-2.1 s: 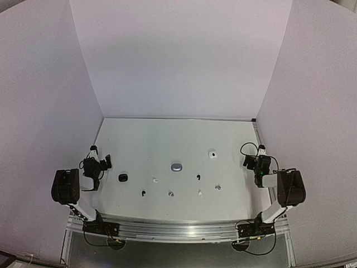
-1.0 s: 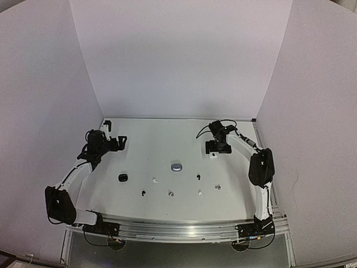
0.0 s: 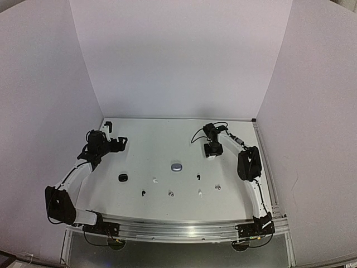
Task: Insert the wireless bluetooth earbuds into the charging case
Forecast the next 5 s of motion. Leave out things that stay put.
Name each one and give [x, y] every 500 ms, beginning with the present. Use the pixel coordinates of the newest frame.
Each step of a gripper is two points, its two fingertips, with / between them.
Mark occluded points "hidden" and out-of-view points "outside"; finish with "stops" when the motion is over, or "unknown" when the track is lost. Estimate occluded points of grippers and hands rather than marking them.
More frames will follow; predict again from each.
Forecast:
white charging case: [211, 155] hidden [176, 110] [166, 112] [164, 110] [163, 110] [163, 110] [163, 111] [160, 114] [163, 121] [163, 122]
left gripper: [127, 138]/[115, 139] [142, 136]/[130, 131] [156, 129]/[146, 120] [163, 119]/[156, 111] [163, 115]/[160, 108] [163, 114]/[160, 108] [163, 115]/[159, 109] [161, 117]/[158, 112] [160, 118]/[156, 114] [164, 124]/[159, 120] [163, 127]/[159, 122]
right gripper: [207, 157]/[216, 156] [190, 118]/[193, 125] [172, 107]/[177, 118] [162, 110]/[168, 120] [161, 108]/[166, 119] [160, 107]/[165, 119] [159, 108]/[165, 119] [158, 113]/[168, 121] [161, 119]/[172, 113] [165, 127]/[170, 117] [162, 129]/[168, 120]

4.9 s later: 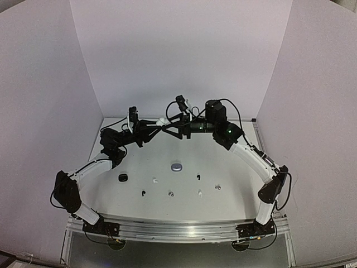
white charging case: [163, 122] [163, 122] [167, 131] [166, 138] [164, 139] stops
left gripper: [163, 127]/[159, 122] [163, 127]/[159, 122] [162, 135]/[162, 129] [161, 142]/[163, 133] [162, 145]/[161, 135] [162, 145]/[160, 136] [163, 144]/[161, 137] [164, 143]/[161, 137] stops
right gripper: [162, 129]/[168, 119] [162, 128]/[167, 122] [166, 135]/[170, 132] [166, 141]/[171, 136] [164, 142]/[169, 136] [163, 142]/[168, 136] [163, 142]/[168, 136] [163, 143]/[167, 136] [164, 143]/[167, 135] [164, 143]/[168, 134] [166, 144]/[172, 131]

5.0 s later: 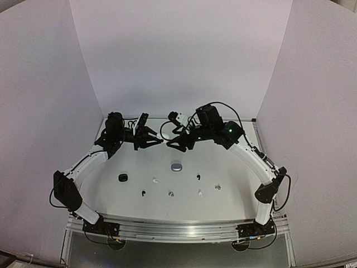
white charging case: [163, 137] [162, 138] [161, 138] [161, 141] [162, 141] [156, 137] [151, 140] [148, 138] [149, 138] [150, 138] [151, 142]
left gripper: [163, 141]/[160, 135] [162, 142]/[158, 136] [162, 143]/[158, 136] [162, 145]/[158, 138] [162, 146]/[157, 139] [157, 142]/[152, 137] [153, 144]/[148, 141] [150, 142]/[145, 139] [151, 142]/[146, 139] [152, 142]/[147, 140] [153, 146]/[147, 143]
right gripper: [166, 144]/[172, 131] [162, 143]/[168, 130] [161, 143]/[166, 130] [161, 140]/[166, 128] [166, 129]/[174, 119] [190, 132]/[194, 131] [193, 180]/[202, 177] [194, 192]/[202, 188] [196, 193]/[202, 190] [198, 194]/[202, 192] [186, 158]/[188, 159]

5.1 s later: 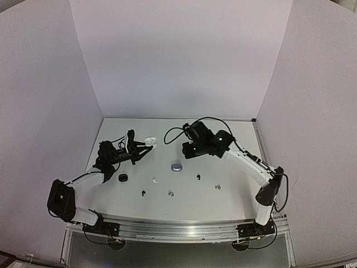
white charging case: [151, 142] [154, 149] [155, 151] [155, 150] [156, 150] [156, 150] [156, 149] [156, 149] [156, 148] [154, 145] [154, 144]
left gripper: [153, 147]/[147, 144] [156, 154]/[151, 149] [157, 155]/[152, 150] [156, 155]/[152, 150] [157, 155]/[152, 150] [157, 153]/[152, 149] [158, 153]/[152, 149] [158, 152]/[152, 148] [158, 151]/[152, 147] [156, 149]/[151, 145] [156, 148]/[150, 144]
right gripper: [183, 151]/[185, 152] [162, 146]/[163, 148] [157, 142]/[159, 145] [157, 146]/[159, 148] [158, 146]/[159, 148] [157, 145]/[158, 148] [156, 146]/[158, 148] [156, 147]/[158, 148] [156, 146]/[158, 147] stops

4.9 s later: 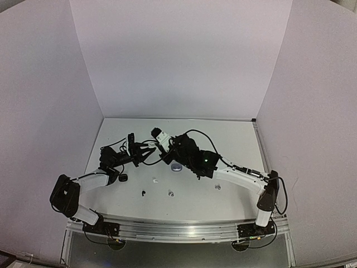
white charging case: [154, 145] [153, 143] [153, 142] [154, 142] [153, 142] [151, 140] [140, 132] [119, 137] [114, 141] stops
white earbud: [156, 145] [156, 143] [156, 143] [157, 143] [156, 143] [153, 141] [142, 132] [122, 136] [117, 141] stops
white earbud: [155, 180] [155, 180] [155, 180] [155, 180] [155, 180] [155, 180] [155, 180] [155, 180] [155, 181] [154, 185] [153, 187]
left gripper: [156, 148]/[151, 145] [155, 147]/[150, 143] [156, 146]/[150, 143] [156, 146]/[150, 143] [156, 146]/[150, 143] [153, 144]/[147, 141] [143, 135]/[137, 135] [124, 139]/[119, 141] [120, 143]/[114, 146] stops
right gripper: [155, 143]/[157, 145] [154, 150]/[157, 145] [159, 142]/[161, 142] [159, 140]/[163, 136] [155, 140]/[159, 137] [156, 140]/[159, 138] [158, 140]/[162, 138] [152, 162]/[157, 168] [150, 173]/[154, 177] [150, 181]/[154, 183] [151, 187]/[153, 187]

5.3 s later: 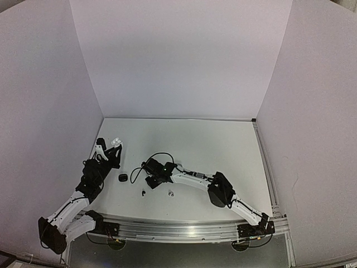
right gripper: [151, 188]/[153, 188] [151, 191]/[153, 192] [151, 193]/[153, 194] [155, 194]/[158, 194] [153, 193]/[155, 193] [152, 192]/[154, 192] [153, 190]/[156, 191] [157, 189]/[159, 189] [161, 187]/[163, 187] stops

